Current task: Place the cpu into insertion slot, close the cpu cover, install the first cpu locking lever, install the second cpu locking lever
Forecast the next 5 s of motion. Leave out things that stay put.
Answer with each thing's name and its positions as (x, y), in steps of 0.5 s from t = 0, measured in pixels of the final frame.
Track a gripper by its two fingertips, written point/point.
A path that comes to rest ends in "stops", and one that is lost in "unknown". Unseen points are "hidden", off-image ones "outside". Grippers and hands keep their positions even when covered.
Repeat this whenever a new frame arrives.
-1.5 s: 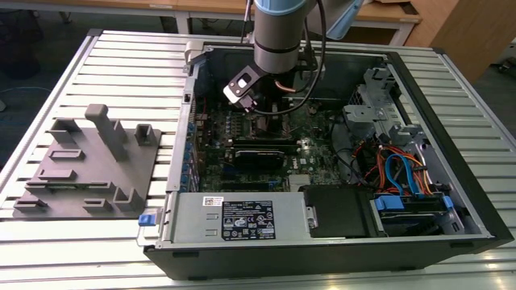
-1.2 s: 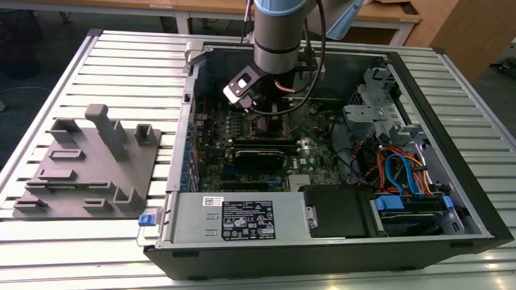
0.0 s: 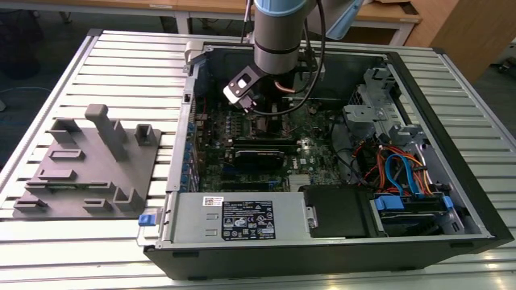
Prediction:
gripper: (270, 140)/(269, 125) (270, 141)/(269, 123) (270, 141)/(269, 123) (270, 140)/(269, 122) (271, 138)/(269, 121) (271, 136)/(269, 119) (271, 133)/(270, 121) (270, 129)/(270, 126) stops

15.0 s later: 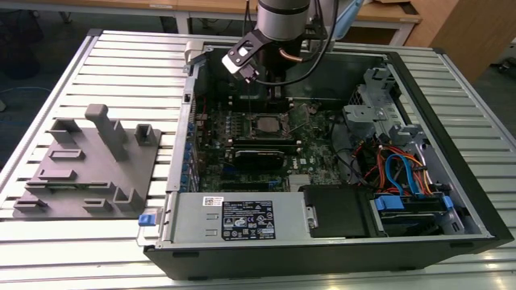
gripper: (271, 114)/(271, 114) (271, 113)/(271, 112) (271, 111)/(271, 111) (271, 110)/(271, 110) (271, 109)/(271, 109) (271, 109)/(271, 108) (275, 109)/(275, 108) (281, 109)/(281, 109) stops

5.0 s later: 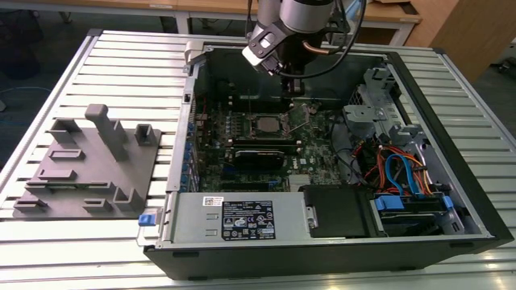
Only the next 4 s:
gripper: (284, 110)/(284, 109) (286, 111)/(286, 110) (292, 111)/(292, 111) (297, 112)/(297, 111) (300, 112)/(300, 112) (300, 112)/(300, 112) (300, 112)/(300, 112) (305, 112)/(305, 112) (310, 112)/(310, 112)

